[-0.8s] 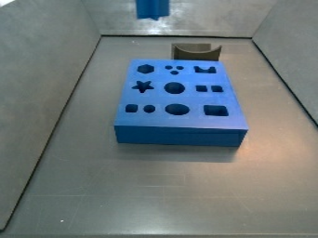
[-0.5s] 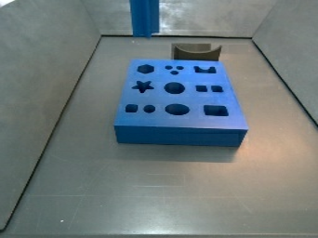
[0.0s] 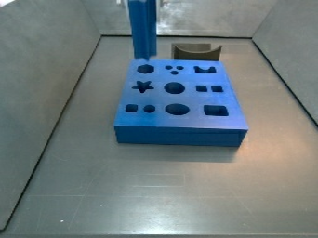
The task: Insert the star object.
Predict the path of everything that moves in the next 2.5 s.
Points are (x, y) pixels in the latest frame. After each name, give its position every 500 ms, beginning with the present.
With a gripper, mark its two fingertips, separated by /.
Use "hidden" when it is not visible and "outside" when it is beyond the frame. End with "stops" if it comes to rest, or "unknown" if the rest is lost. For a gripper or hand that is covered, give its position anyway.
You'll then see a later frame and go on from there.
blue star peg: (144, 29) (142, 52) (138, 62) stops
gripper: (154, 19)/(133, 20) (151, 45)/(131, 46) (147, 55)/(128, 56) (149, 58)/(130, 58) stops

